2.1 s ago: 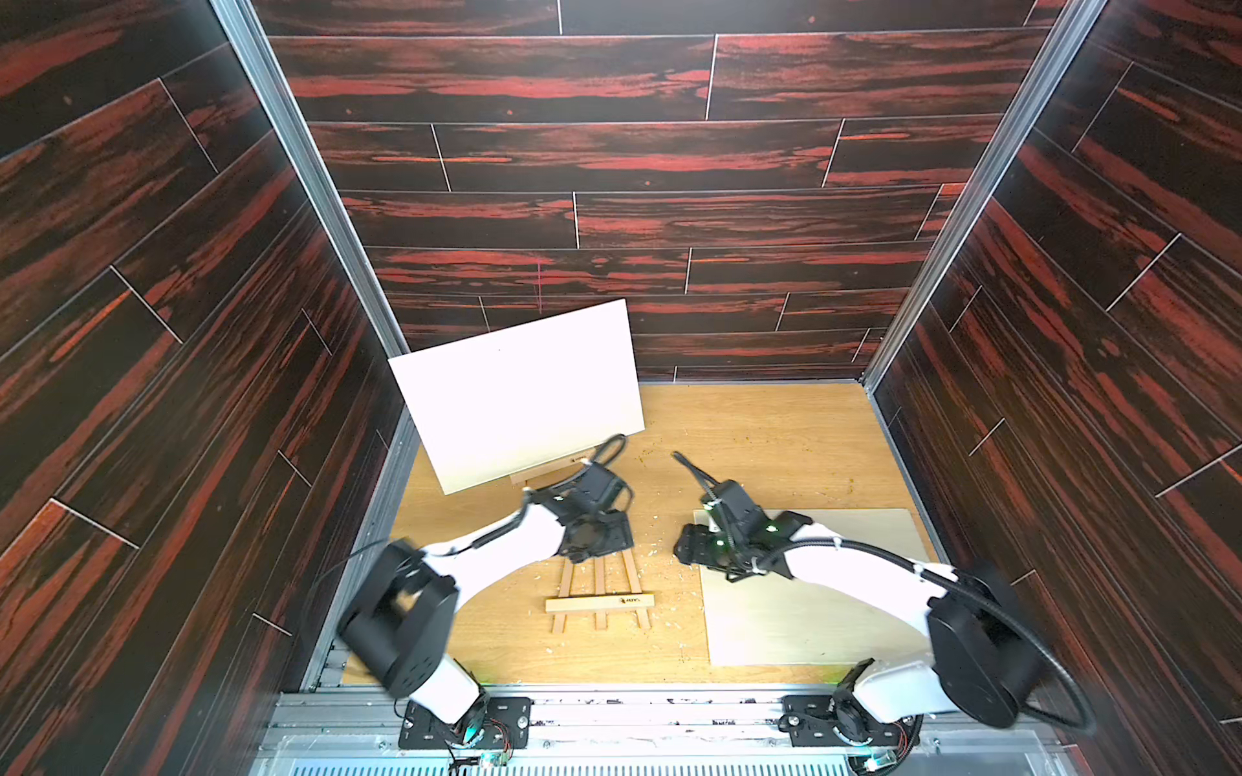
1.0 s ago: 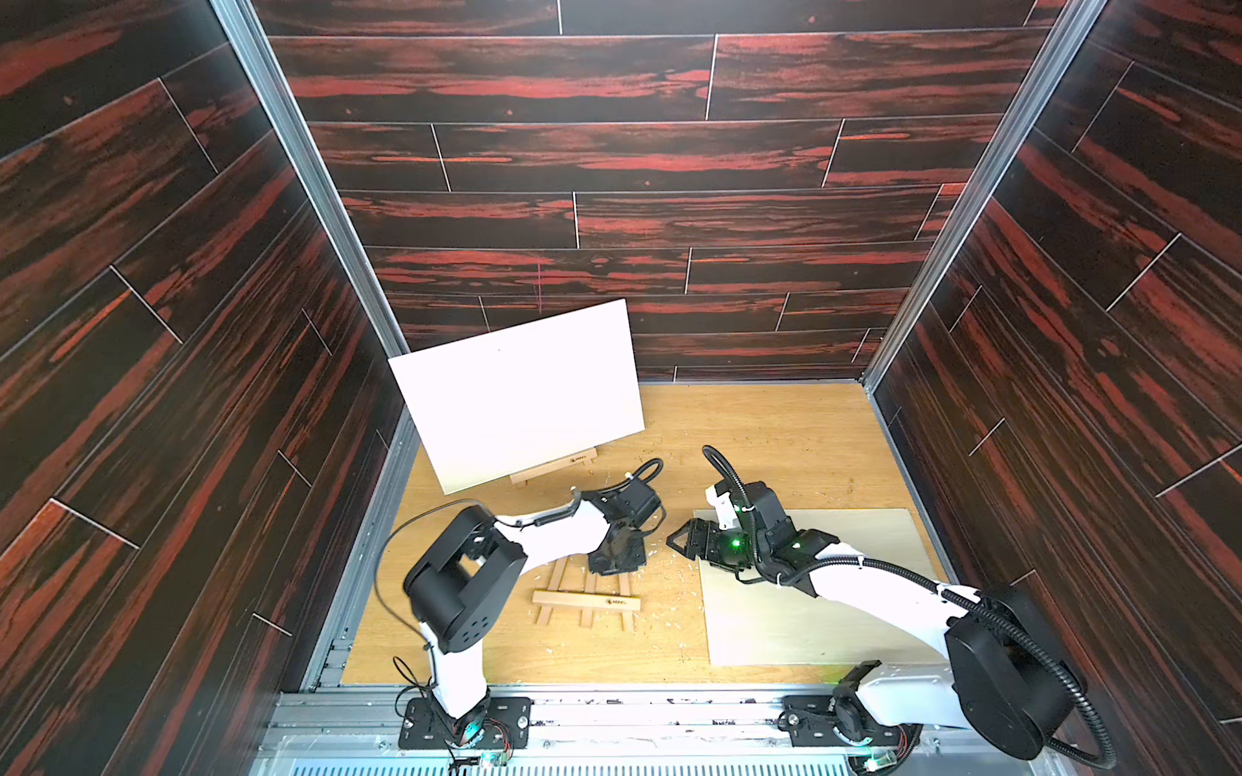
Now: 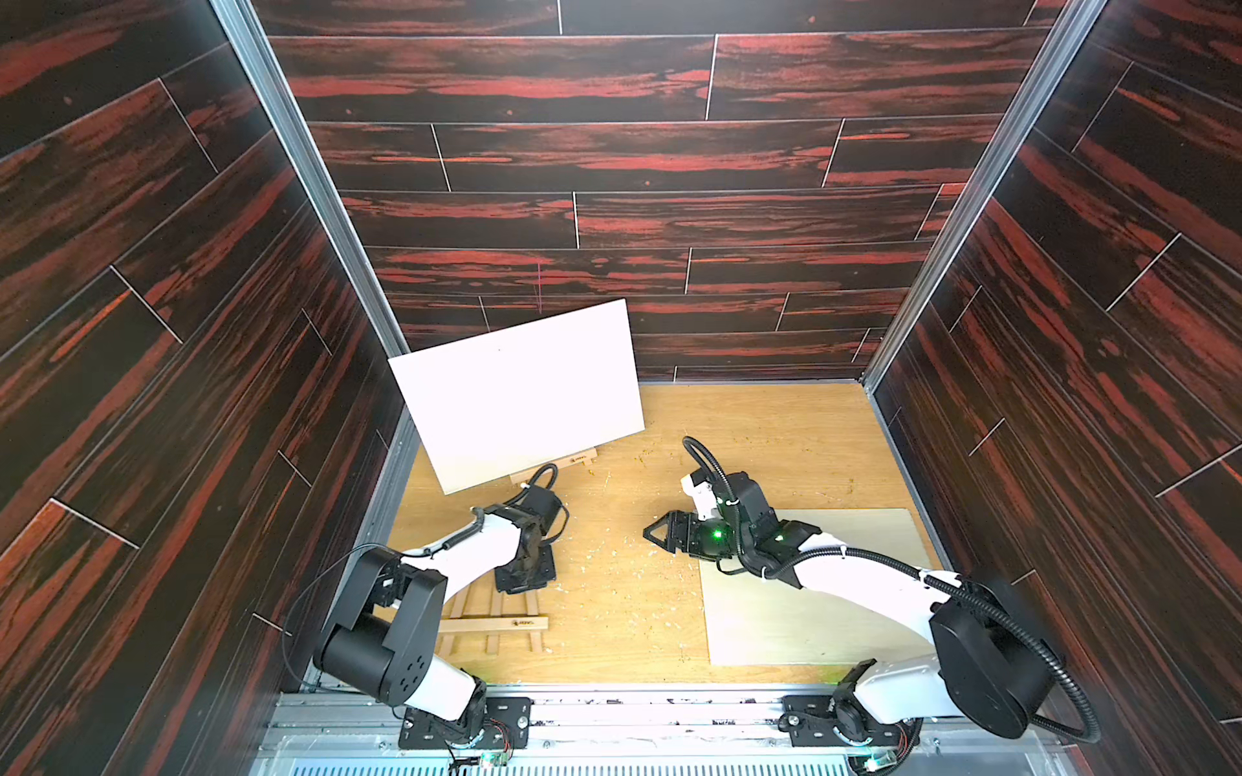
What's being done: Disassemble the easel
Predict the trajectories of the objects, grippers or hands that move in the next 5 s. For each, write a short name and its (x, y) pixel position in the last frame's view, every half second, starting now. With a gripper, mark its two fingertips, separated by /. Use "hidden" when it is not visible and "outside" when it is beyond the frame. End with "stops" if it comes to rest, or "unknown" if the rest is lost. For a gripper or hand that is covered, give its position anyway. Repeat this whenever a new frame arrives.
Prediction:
white canvas board: (524, 394) (524, 394) (524, 394) (524, 394) (524, 394) (524, 394) (522, 394) (520, 394) (532, 398) (569, 410) (612, 425)
wooden A-frame easel: (543, 425) (543, 425) (543, 425) (543, 425) (543, 425) (543, 425) (542, 425) (540, 425) (550, 429) (583, 442) (619, 458)
robot's left gripper: (524, 587)/(534, 585) (514, 588)/(525, 586) (503, 588)/(525, 583) (494, 559)/(529, 548) (490, 556)/(528, 542) (486, 558)/(528, 542) (485, 560)/(527, 542) (487, 557)/(529, 539) stops
robot's right gripper: (644, 534)/(670, 541) (637, 532)/(664, 539) (630, 524)/(656, 531) (608, 496)/(636, 506) (581, 466)/(603, 478) (570, 456)/(588, 470) (582, 446)/(595, 460) (586, 441)/(593, 450) (593, 447)/(597, 453) (630, 468)/(634, 475) (670, 489)/(673, 496)

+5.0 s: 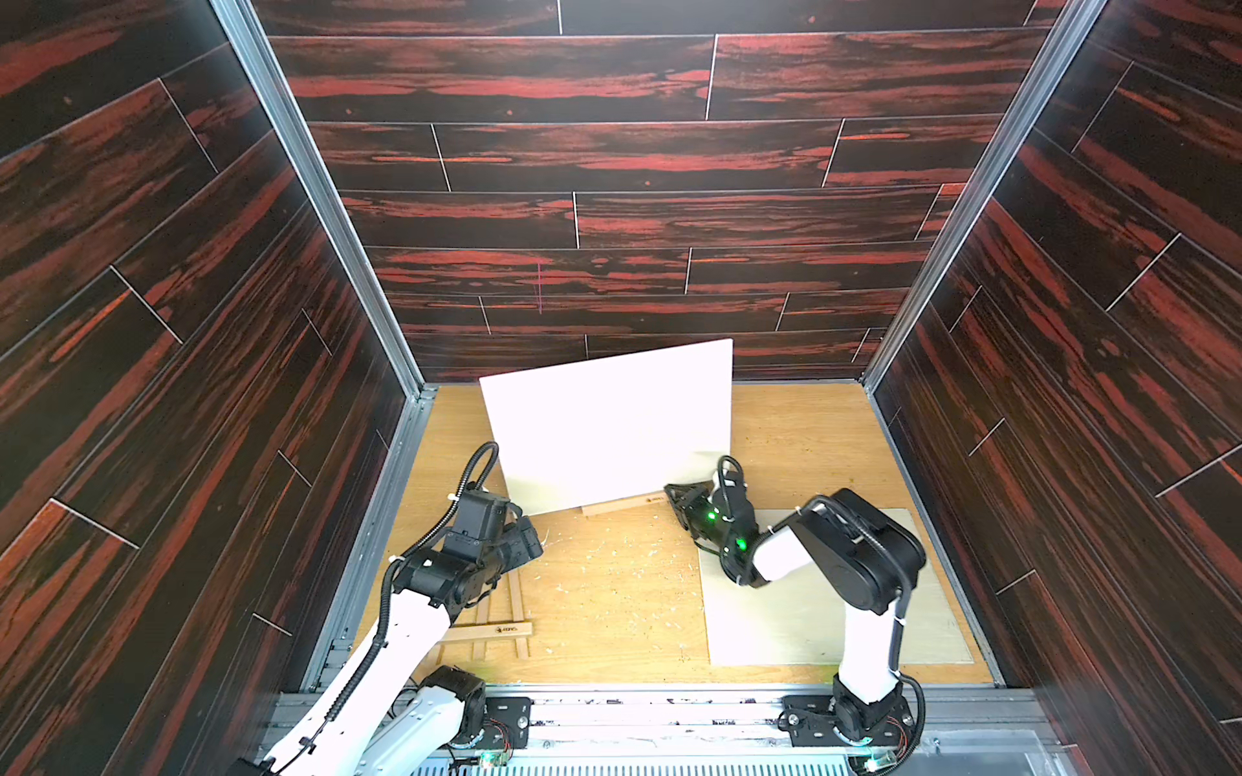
robot's left gripper: (492, 552)/(533, 533) (489, 545)/(534, 528) (470, 520)/(515, 504) (479, 492)/(515, 483) (507, 473)/(534, 475) (521, 452)/(537, 453) (537, 450)/(541, 451) stops
robot's right gripper: (668, 488)/(671, 495) (676, 490)/(680, 501) (678, 490)/(689, 504) (673, 505)/(691, 515) (688, 497)/(704, 506) (697, 488)/(710, 491) (706, 490)/(715, 495) (706, 463)/(717, 472) (706, 447)/(716, 463) (700, 435)/(705, 450) (702, 433)/(705, 445)

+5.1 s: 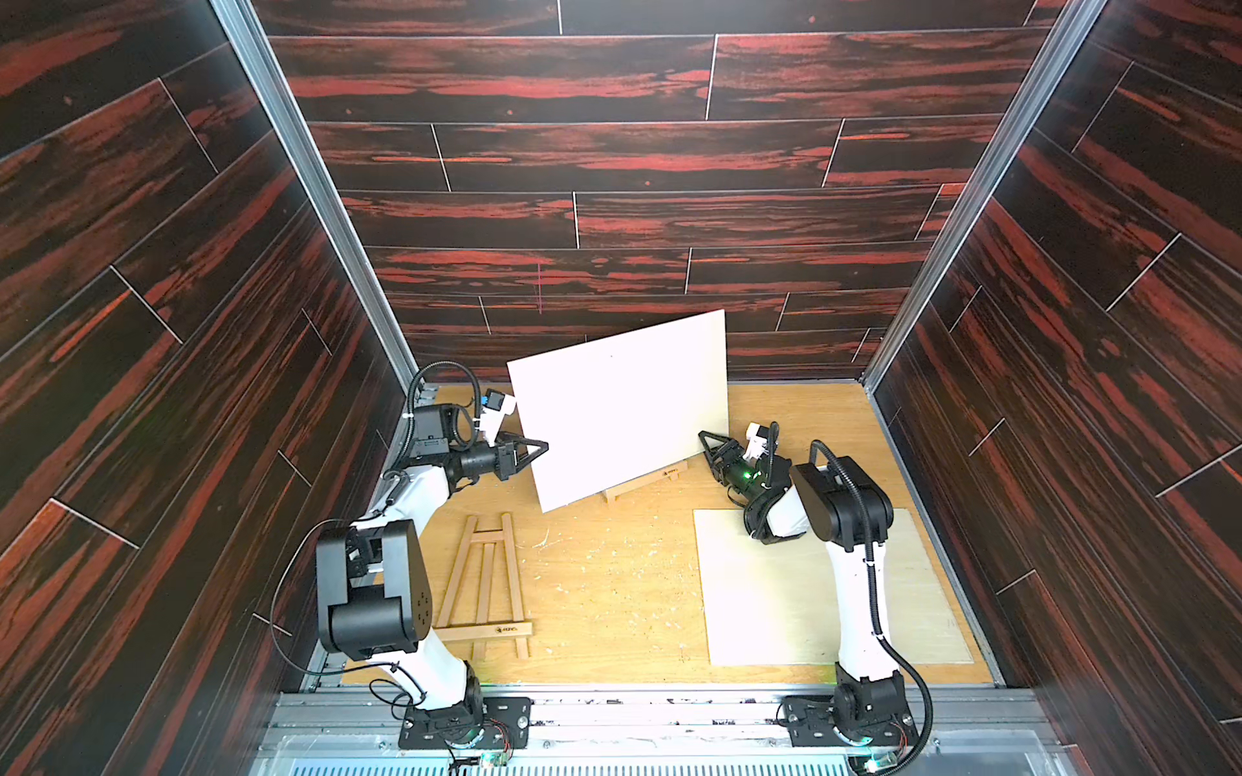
white canvas board: (625, 407) (625, 407) (625, 405) (627, 402) (627, 397) (643, 416) (673, 446) (683, 481) stops
robot's left gripper: (546, 446)/(548, 448) (546, 446)/(548, 448) (548, 442)/(551, 444) (551, 441)/(554, 442) (553, 436)/(556, 438) (558, 451)/(561, 453) (584, 487)/(586, 489) (594, 521)/(597, 522) stops
robot's right gripper: (702, 432)/(705, 444) (700, 432)/(704, 443) (702, 429)/(706, 440) (704, 426)/(707, 437) (703, 418)/(707, 429) (721, 429)/(725, 440) (747, 479)/(753, 492) (746, 521)/(753, 534) (732, 535)/(740, 549) (720, 539)/(726, 553) (704, 549)/(713, 560)

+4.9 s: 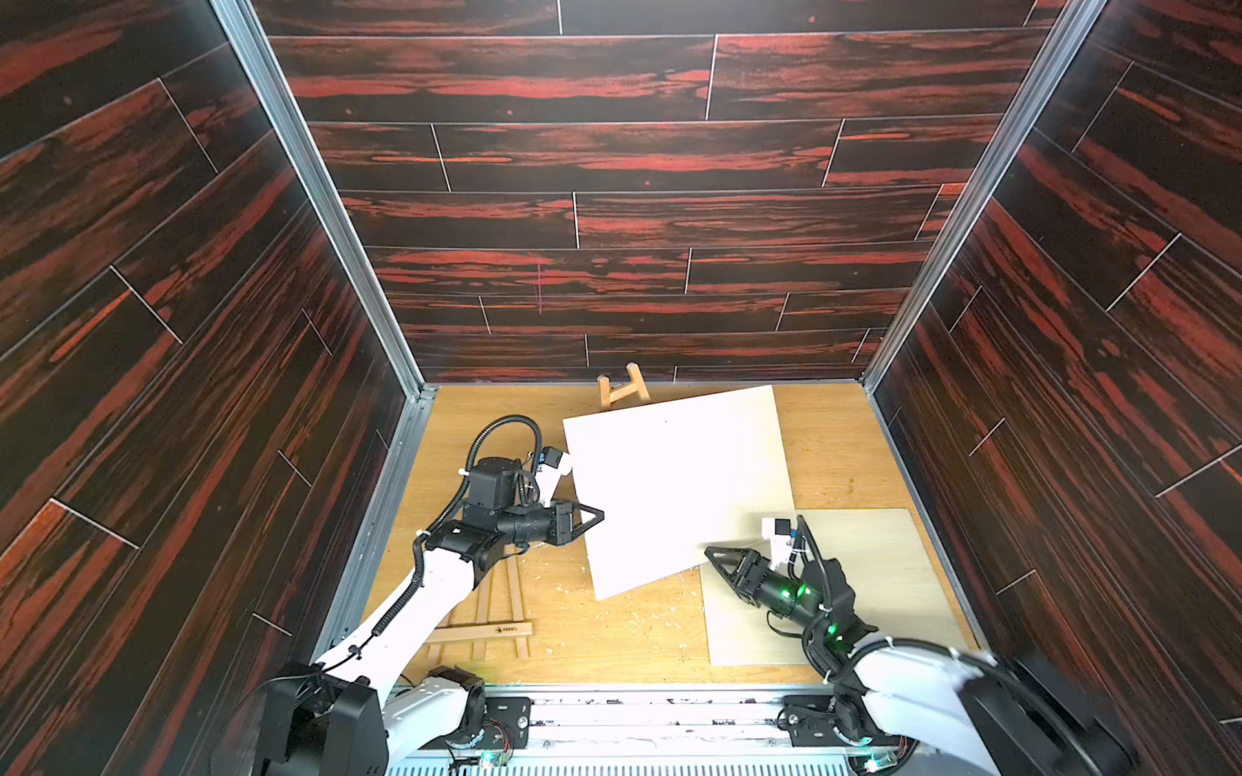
white canvas board: (681, 487) (681, 487) (685, 488) (689, 489) (692, 495) (699, 526) (710, 549) (730, 584) (742, 581) (766, 577) (792, 580)
robot's left gripper: (600, 518)/(603, 518) (600, 518)/(604, 519) (601, 517)/(604, 518) (603, 516)/(606, 517) (605, 517)/(608, 517) (607, 534)/(609, 533) (612, 550)/(614, 549) (624, 572)/(626, 570) (631, 576)/(634, 574) (659, 574)/(662, 571) (692, 576)/(696, 573)
robot's right gripper: (706, 551)/(713, 562) (718, 529)/(736, 542) (781, 490)/(806, 508) (776, 475)/(796, 489) (776, 481)/(791, 493) (783, 517)/(803, 534) (791, 546)/(817, 569) (794, 531)/(822, 558) (780, 533)/(808, 559) (753, 531)/(781, 554) (752, 524)/(779, 545)

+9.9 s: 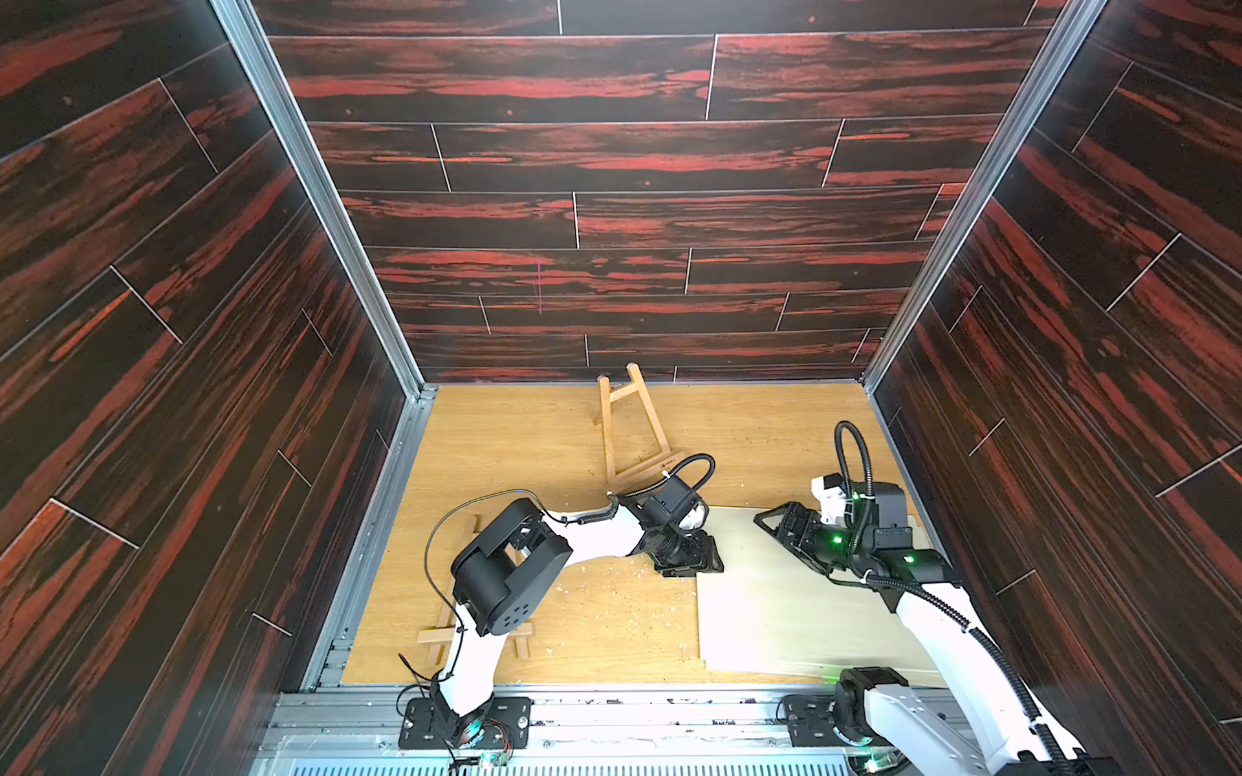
wooden A-frame easel: (633, 431) (633, 431) (633, 431) (633, 431) (633, 431) (627, 433) (626, 446) (634, 466) (633, 483) (627, 485) (625, 497)
robot's left gripper: (698, 573)/(724, 570) (679, 565)/(711, 561) (615, 525)/(652, 518) (562, 513)/(603, 502) (548, 518)/(590, 504) (543, 520)/(584, 505) (529, 516)/(569, 499) (521, 500)/(558, 479) (543, 479)/(571, 460) (576, 476)/(586, 466) (607, 488)/(616, 481)
robot's right gripper: (755, 519)/(781, 541) (748, 504)/(774, 523) (696, 453)/(725, 456) (657, 439)/(684, 431) (648, 435)/(664, 427) (648, 434)/(655, 430) (643, 442)/(649, 437) (657, 464)/(664, 457) (656, 477)/(663, 470) (649, 480)/(656, 473) (641, 466)/(649, 460)

